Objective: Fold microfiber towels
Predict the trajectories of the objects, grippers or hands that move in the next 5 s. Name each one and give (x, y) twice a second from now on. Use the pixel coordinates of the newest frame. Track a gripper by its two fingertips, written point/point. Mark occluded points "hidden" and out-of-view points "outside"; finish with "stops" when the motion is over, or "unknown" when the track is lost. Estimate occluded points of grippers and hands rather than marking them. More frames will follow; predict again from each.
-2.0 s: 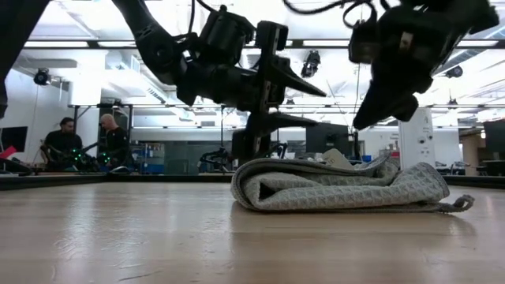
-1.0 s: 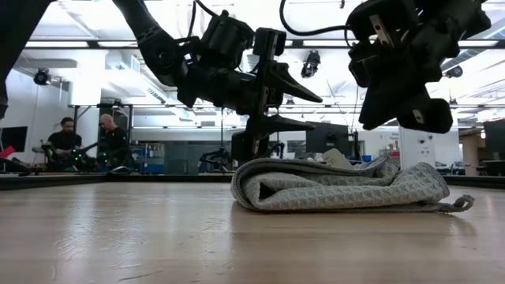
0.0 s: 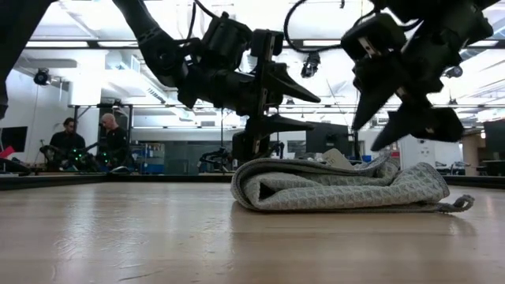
robot's right gripper: (354, 130)/(371, 149) (345, 163)/(362, 179) (348, 171)/(358, 180) (338, 151)/(339, 151) (347, 157)/(348, 159) (347, 155)/(354, 163) (347, 155)/(360, 170) (352, 142)/(363, 155) (348, 147)/(359, 157) (359, 160)/(369, 168) (349, 155)/(360, 166)

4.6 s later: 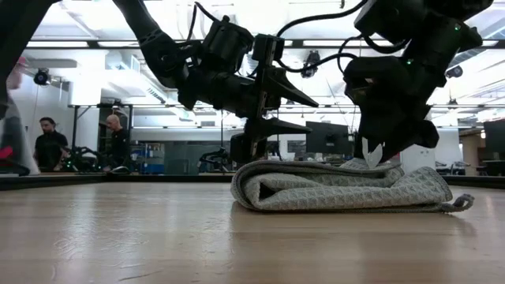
gray microfiber towel: (342, 185) (342, 185) (342, 185) (342, 185) (342, 185) (342, 186) (342, 186) (343, 187) (342, 184) (348, 179) (357, 173)
robot's right gripper: (357, 159)/(368, 168) (353, 159)/(364, 170) (356, 165)/(368, 177) (349, 162)/(361, 176) (356, 166)/(367, 181) (354, 164)/(365, 179) (353, 185)/(365, 199) (359, 191)/(359, 192) (351, 166)/(351, 166) (363, 153)/(363, 153) (377, 123)/(377, 124)

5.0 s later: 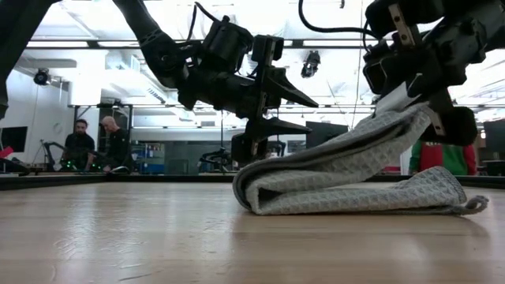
gray microfiber towel: (357, 173) (360, 175) (355, 183) (353, 187) stops
robot's left gripper: (308, 130)/(315, 106) (308, 131)/(314, 107) (308, 131)/(314, 107) (305, 126)/(310, 100) (290, 133)/(297, 106) (235, 156)/(247, 139) (240, 150)/(252, 132) (229, 155)/(240, 140) (228, 151)/(239, 138) (232, 148)/(245, 138) (203, 157)/(216, 150)
robot's right gripper: (377, 123)/(377, 124) (384, 134)/(385, 134) (394, 137)/(400, 147) (421, 179)/(427, 184) (399, 174)/(404, 177) (404, 142)/(407, 147) (382, 70)/(383, 78) (331, 78)/(334, 86) (358, 100)/(361, 106) (369, 129)/(370, 134) (362, 159)/(363, 163)

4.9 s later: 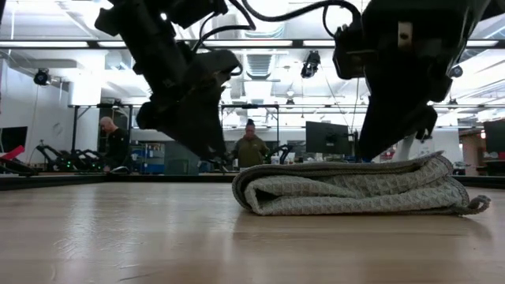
gray microfiber towel: (353, 187) (353, 187) (354, 188) (354, 190) (337, 192) (294, 193) (250, 194) (231, 195) (229, 194) stops
robot's left gripper: (209, 157)/(222, 150) (188, 159)/(201, 155) (183, 161)/(194, 158) (183, 162)/(195, 157) (184, 160)/(195, 156) (181, 149)/(192, 144) (181, 146)/(191, 140) (176, 148)/(186, 142) (175, 148)/(185, 142) (178, 146)/(189, 140) (187, 132)/(201, 122)
robot's right gripper: (360, 154)/(361, 158) (356, 168)/(358, 172) (374, 197)/(375, 201) (378, 209)/(379, 212) (366, 203)/(367, 206) (343, 191)/(344, 194) (313, 220)/(315, 223) (249, 207)/(251, 209) (260, 181)/(262, 184) (267, 83)/(268, 87) (311, 83)/(312, 86)

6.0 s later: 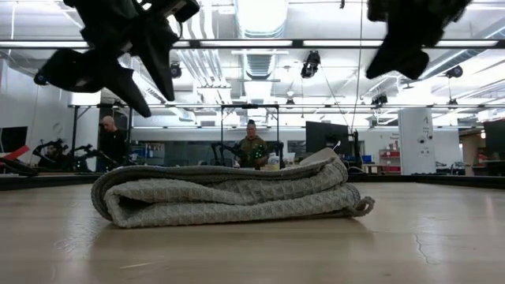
gray microfiber towel: (226, 194) (226, 194) (226, 194) (227, 194) (228, 195) (229, 196) (231, 197) (239, 186) (253, 172) (244, 163) (189, 161)
robot's left gripper: (149, 114)/(171, 100) (117, 103)/(146, 85) (92, 136)/(131, 119) (94, 138)/(135, 120) (104, 177)/(148, 157) (107, 217)/(152, 197) (124, 200)/(137, 194) (136, 178)/(139, 177) (169, 125)/(172, 123) (225, 99)/(227, 97) (195, 114)/(197, 112)
robot's right gripper: (366, 75)/(366, 77) (399, 105)/(399, 107) (403, 117)/(403, 119) stops

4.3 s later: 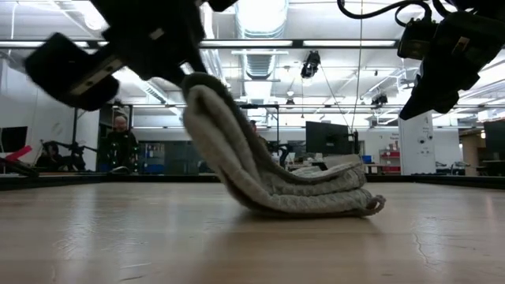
gray microfiber towel: (267, 163) (211, 162) (156, 161) (100, 159) (92, 163) (126, 166) (184, 170) (230, 178) (258, 180) (264, 178) (260, 177)
robot's left gripper: (208, 100)/(210, 98) (228, 103)/(230, 101) (133, 128)/(136, 127) (67, 100)/(69, 100) (65, 109)/(68, 108) (87, 111)/(90, 110) (168, 105)/(170, 104) (177, 151)/(180, 150) (215, 141)/(217, 140) (219, 139)/(221, 138) (219, 137)/(221, 136)
robot's right gripper: (402, 117)/(402, 118) (402, 117)/(402, 118) (401, 118)/(401, 120) (401, 118)/(400, 119) (399, 116)/(398, 118) (396, 114)/(396, 115) (394, 113)/(394, 115) (393, 123)/(392, 125) (400, 142)/(399, 144) (367, 163)/(366, 165) (328, 198)/(328, 200)

